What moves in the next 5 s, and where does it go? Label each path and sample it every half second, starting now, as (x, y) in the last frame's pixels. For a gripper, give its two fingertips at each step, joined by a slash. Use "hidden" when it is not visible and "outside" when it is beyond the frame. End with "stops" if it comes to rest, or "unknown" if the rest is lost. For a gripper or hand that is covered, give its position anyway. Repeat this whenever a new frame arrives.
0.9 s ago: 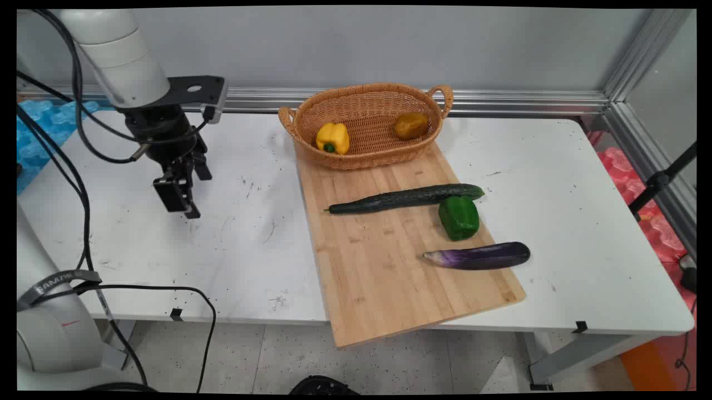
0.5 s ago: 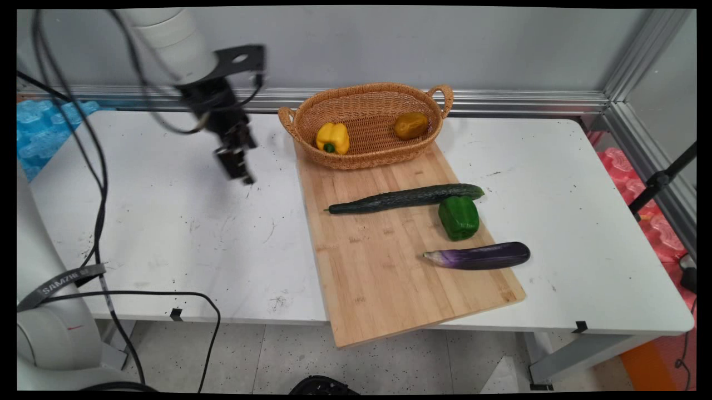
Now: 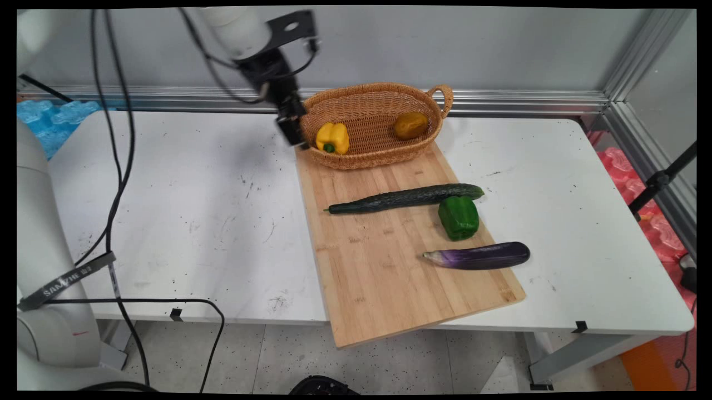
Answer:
black robot gripper: (305, 148)/(303, 114) (360, 123)/(352, 91) (386, 119)/(377, 87) (402, 122)/(392, 92) (408, 127)/(398, 98) (411, 131)/(402, 103) (414, 134)/(405, 108) (413, 135)/(406, 113) (412, 128)/(406, 109) (420, 122)/(412, 103) (422, 141)/(416, 120)

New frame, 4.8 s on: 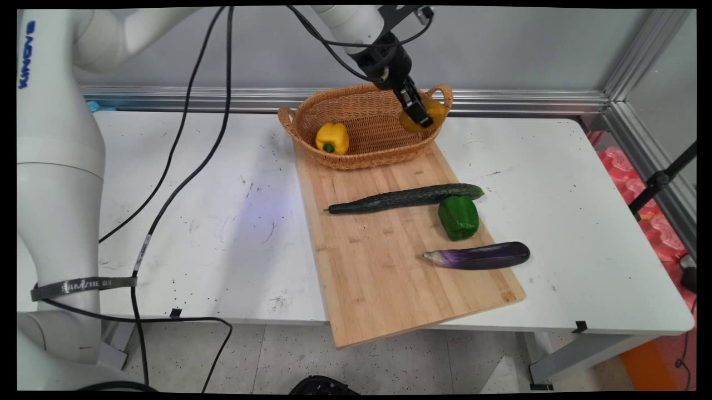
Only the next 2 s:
yellow-brown potato: (423, 114) (409, 155) (396, 196) (386, 214) (379, 226)
black robot gripper: (428, 124)/(421, 104) (413, 165)/(408, 144) (397, 206)/(396, 183) (386, 225)/(384, 199) (380, 238)/(378, 209)

